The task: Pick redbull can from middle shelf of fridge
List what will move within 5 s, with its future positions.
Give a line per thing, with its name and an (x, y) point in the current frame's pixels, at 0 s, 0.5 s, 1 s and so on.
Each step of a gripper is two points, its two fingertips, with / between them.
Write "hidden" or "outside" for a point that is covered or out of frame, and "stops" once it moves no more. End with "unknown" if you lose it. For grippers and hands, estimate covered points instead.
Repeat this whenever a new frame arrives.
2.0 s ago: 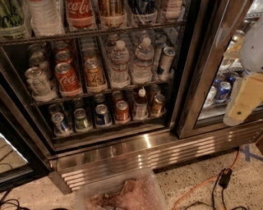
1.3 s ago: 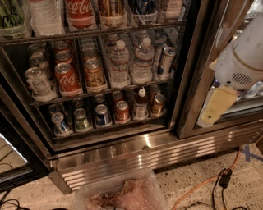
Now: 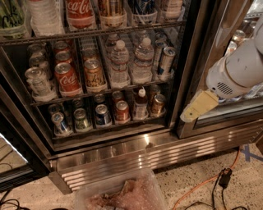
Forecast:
yellow two-finger gripper: (183, 119)/(208, 74) (170, 105)/(202, 70) (162, 98)/(197, 67) (157, 94)/(194, 66) (148, 93)/(185, 68) (139, 92)/(175, 70) (142, 88)/(185, 68) (144, 85)/(189, 68) (143, 84)/(188, 66) (146, 82)/(187, 66) (149, 80)/(187, 66)

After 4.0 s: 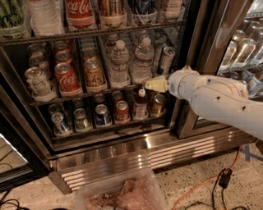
yellow two-finger gripper: (143, 84)/(188, 66) (146, 82)/(187, 66) (149, 80)/(187, 66) (151, 79)/(186, 66) (151, 79)/(186, 66) (150, 79)/(185, 66) (150, 78)/(186, 66) (148, 81)/(179, 68) (145, 84)/(182, 67) (143, 83)/(188, 65) (145, 77)/(190, 64)

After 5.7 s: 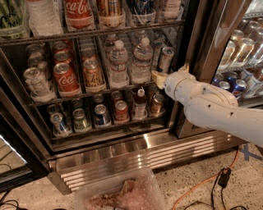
yellow two-finger gripper: (152, 72)/(187, 64) (152, 72)/(186, 64) (152, 73)/(186, 64) (155, 74)/(164, 71) (155, 79)/(161, 77) (152, 84)/(163, 78) (146, 86)/(175, 71) (139, 92)/(185, 69) (139, 91)/(185, 69) (144, 88)/(184, 69) (148, 84)/(181, 69)

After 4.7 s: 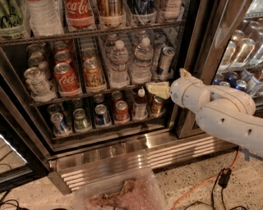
yellow two-finger gripper: (146, 85)/(181, 69) (148, 84)/(182, 68) (150, 82)/(183, 67) (151, 79)/(184, 66) (152, 77)/(186, 65) (148, 78)/(181, 66) (143, 78)/(173, 66) (144, 75)/(174, 64) (146, 74)/(176, 63) (148, 72)/(177, 62) (149, 71)/(175, 62)

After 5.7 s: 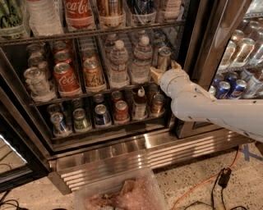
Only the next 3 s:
Red Bull can: (164, 61) (164, 61) (163, 61) (162, 60) (164, 57) (165, 54) (173, 60)
yellow two-finger gripper: (151, 69)/(173, 61) (151, 66)/(174, 59) (152, 65)/(172, 58) (153, 63)/(171, 58) (154, 62)/(173, 55) (155, 58)/(176, 50) (162, 66)/(184, 56)

